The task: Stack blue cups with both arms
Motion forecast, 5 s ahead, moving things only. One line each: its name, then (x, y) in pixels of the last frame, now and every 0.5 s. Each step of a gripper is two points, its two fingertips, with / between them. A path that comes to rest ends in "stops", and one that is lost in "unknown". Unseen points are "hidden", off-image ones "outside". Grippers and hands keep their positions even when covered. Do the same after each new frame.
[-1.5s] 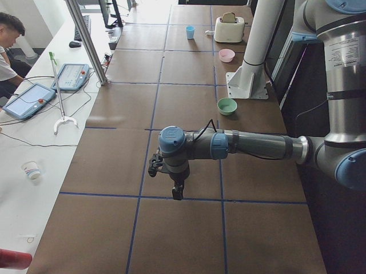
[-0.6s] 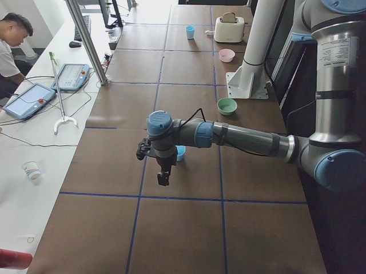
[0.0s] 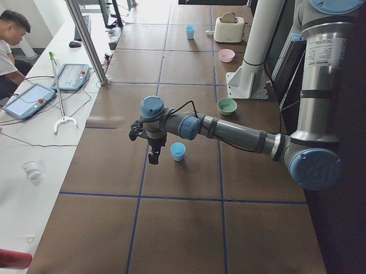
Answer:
light blue cup: (178, 152) (178, 152) (178, 152) (177, 147) (176, 124) (174, 100) (179, 85) (182, 80) stops
left gripper: (153, 164)/(154, 160) (162, 163)/(163, 160) (170, 163)/(171, 160) (176, 157)/(177, 154) (174, 131)/(175, 128) (173, 104)/(173, 102) (178, 87)/(178, 85) (179, 85)/(179, 83) (175, 90)/(176, 87) (172, 110)/(173, 107) (169, 155)/(170, 152)

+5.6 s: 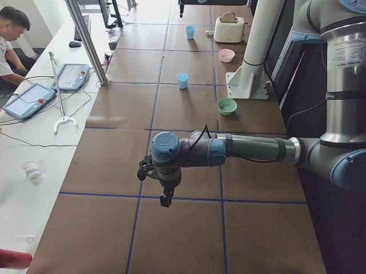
light blue cup: (190, 33) (190, 33) (190, 33) (187, 34) (180, 37) (173, 39) (177, 53) (181, 67) (182, 72) (182, 75) (182, 78)
left gripper: (165, 207)/(167, 203) (165, 207)/(167, 203) (166, 208)/(168, 204) (166, 208)/(168, 204) (167, 208)/(168, 204) (167, 207)/(169, 203) (167, 207)/(169, 203) (168, 208)/(170, 204) (168, 209)/(170, 205) (169, 211)/(171, 207) (170, 213)/(171, 209)
right gripper: (181, 18)/(181, 16) (185, 22)/(185, 21) (189, 27)/(189, 26) (187, 31)/(187, 29) (180, 33)/(180, 32) (173, 36)/(173, 34) (178, 50)/(178, 48) (183, 64)/(182, 62) (181, 62)/(180, 60) (173, 50)/(173, 49) (166, 39)/(166, 37)

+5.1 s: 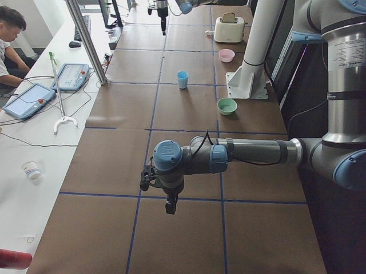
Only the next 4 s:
left gripper: (170, 214)/(172, 210) (168, 213)/(170, 209) (168, 213)/(170, 209) (171, 214)/(173, 210) (175, 216)/(177, 212) (178, 217)/(179, 213) (177, 216)/(179, 212) stops
right gripper: (164, 35)/(164, 34) (175, 18)/(175, 16) (185, 8)/(184, 7) (189, 6)/(189, 5) stops

